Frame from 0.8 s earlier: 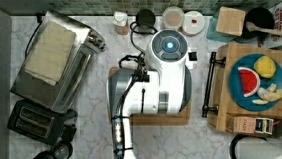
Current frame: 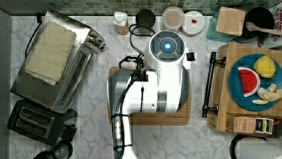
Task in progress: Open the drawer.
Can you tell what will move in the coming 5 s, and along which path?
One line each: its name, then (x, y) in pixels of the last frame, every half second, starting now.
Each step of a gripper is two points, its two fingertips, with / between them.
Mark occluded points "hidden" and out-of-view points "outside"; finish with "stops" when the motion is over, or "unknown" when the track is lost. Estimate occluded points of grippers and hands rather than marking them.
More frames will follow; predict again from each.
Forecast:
gripper: (164, 80)/(145, 66) (174, 78)/(154, 69) (188, 74)/(168, 68) (208, 75)/(187, 70) (220, 77)/(200, 73) (221, 87)/(200, 84) (219, 81)/(199, 78) (217, 80)/(198, 76) (216, 81)/(197, 77) (213, 85)/(194, 82) (212, 86)/(194, 82)

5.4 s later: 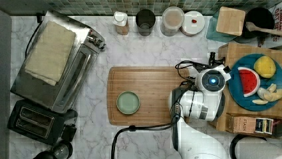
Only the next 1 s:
wooden drawer with black handle: (238, 88) (228, 87) (210, 85)
gripper: (212, 86)/(194, 81) (202, 85)/(184, 80) (180, 81)/(162, 79)

